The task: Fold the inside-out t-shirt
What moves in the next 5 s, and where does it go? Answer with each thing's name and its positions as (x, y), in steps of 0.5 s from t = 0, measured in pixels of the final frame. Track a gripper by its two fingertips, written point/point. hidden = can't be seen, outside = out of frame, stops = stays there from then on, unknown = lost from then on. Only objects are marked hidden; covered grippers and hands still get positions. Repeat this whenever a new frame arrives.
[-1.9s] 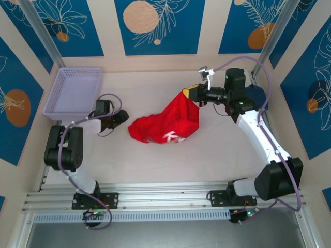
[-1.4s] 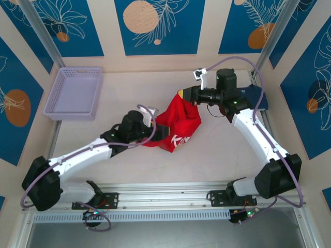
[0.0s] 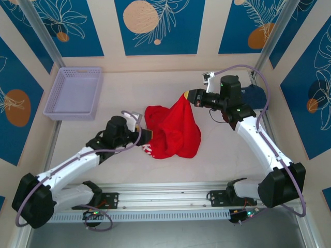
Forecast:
red t-shirt: (174, 130) (174, 130) (174, 129) (175, 125) (170, 125) (163, 127) (164, 119) (168, 114) (171, 127) (173, 133) (174, 134)
robot's left gripper: (142, 129)/(151, 132) (166, 133)/(170, 135) (164, 137)/(170, 140) (170, 134)/(170, 134) (157, 100)/(157, 100) (150, 87)/(150, 87) (147, 86)/(147, 86) (118, 48)/(118, 48) (127, 116)/(127, 116) (130, 125)/(130, 125) (130, 125)/(130, 125)
robot's right gripper: (185, 94)/(185, 94) (185, 94)/(185, 94) (186, 91)/(186, 91) (187, 91)/(187, 91) (191, 95)/(191, 95) (186, 103)/(193, 101) (184, 131)/(185, 131) (220, 64)/(221, 64) (202, 114)/(202, 114) (169, 136)/(179, 126) (159, 141)/(163, 134)

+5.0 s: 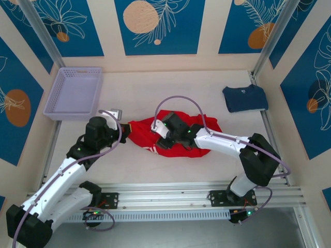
robot's left gripper: (130, 125)/(130, 125) (123, 126)/(123, 126) (126, 130)/(136, 131) (155, 133)/(163, 136) (163, 123)/(164, 123) (161, 121)/(162, 121) (159, 123)/(159, 123) (143, 134)/(152, 135) (154, 139)/(157, 139) (152, 140)/(156, 141) (163, 129)/(168, 132)
robot's right gripper: (159, 141)/(163, 134) (165, 129)/(165, 129) (163, 114)/(163, 114) (165, 112)/(165, 112) (167, 112)/(167, 112) (176, 123)/(184, 120) (164, 130)/(166, 128) (163, 126)/(163, 126) (170, 116)/(170, 116) (172, 116)/(173, 116) (172, 118)/(173, 119)

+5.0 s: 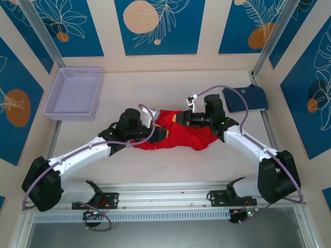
robot's left gripper: (163, 129)/(168, 132) (165, 128)/(169, 130) (165, 127)/(167, 128) (163, 122)/(163, 122) (162, 122)/(162, 122) (161, 122)/(161, 122) (153, 120)/(153, 120) (141, 121)/(149, 124) (158, 134)/(164, 137) (150, 126)/(152, 127) (150, 126)/(155, 130)
robot's right gripper: (172, 118)/(173, 119) (172, 119)/(172, 119) (172, 119)/(172, 119) (172, 120)/(175, 120) (174, 128)/(180, 123) (168, 133)/(170, 131) (170, 127)/(170, 127) (171, 121)/(171, 121) (171, 119)/(171, 119) (176, 118)/(176, 118) (175, 118)/(175, 118)

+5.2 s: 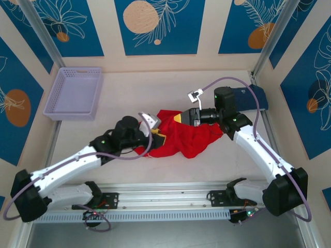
robot's left gripper: (160, 132)/(165, 137) (166, 127)/(168, 129) (166, 134)/(166, 134) (164, 135)/(164, 135) (164, 134)/(164, 134) (164, 134)/(164, 134) (164, 134)/(164, 134) (158, 131)/(158, 131) (150, 129)/(157, 134) (150, 118)/(162, 127) (160, 115)/(170, 123)
robot's right gripper: (175, 118)/(175, 118) (175, 118)/(176, 118) (184, 115)/(185, 115) (185, 123)/(190, 122) (173, 134)/(177, 132) (175, 131)/(177, 130) (177, 130)/(178, 129) (181, 121)/(182, 121) (179, 121)/(179, 121) (177, 123)/(177, 123) (177, 125)/(177, 124)

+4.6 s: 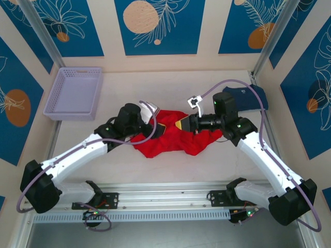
robot's left gripper: (153, 118)/(164, 126) (161, 115)/(170, 121) (166, 115)/(166, 115) (161, 115)/(161, 115) (157, 112)/(158, 112) (157, 113)/(157, 113) (157, 112)/(157, 112) (145, 111)/(145, 111) (143, 117)/(143, 117) (143, 130)/(143, 130) (140, 138)/(140, 138)
robot's right gripper: (176, 124)/(177, 124) (177, 125)/(177, 125) (178, 127)/(179, 127) (183, 117)/(184, 117) (177, 131)/(183, 128) (171, 134)/(176, 129) (174, 128)/(175, 127) (180, 129)/(180, 128) (181, 134)/(181, 134) (179, 135)/(179, 135) (175, 139)/(176, 139)

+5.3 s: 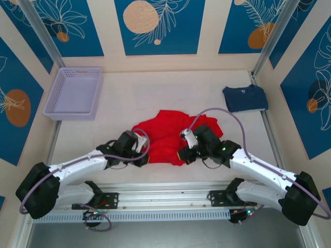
red t-shirt: (174, 136) (174, 139) (174, 140) (174, 136) (172, 129) (165, 128) stops
robot's left gripper: (148, 159)/(148, 159) (139, 155)/(148, 158) (125, 132)/(137, 130) (141, 129)/(146, 128) (143, 97)/(143, 97) (131, 143)/(140, 144) (133, 146)/(143, 147) (145, 139)/(156, 144) (160, 127)/(169, 134) (162, 123)/(162, 123) (162, 128)/(162, 128)
robot's right gripper: (178, 154)/(179, 154) (182, 159)/(188, 157) (177, 117)/(189, 116) (175, 116)/(181, 115) (181, 85)/(181, 85) (188, 139)/(197, 136) (169, 142)/(178, 137) (178, 133)/(179, 132) (181, 124)/(181, 124) (185, 126)/(188, 125) (171, 140)/(181, 132)

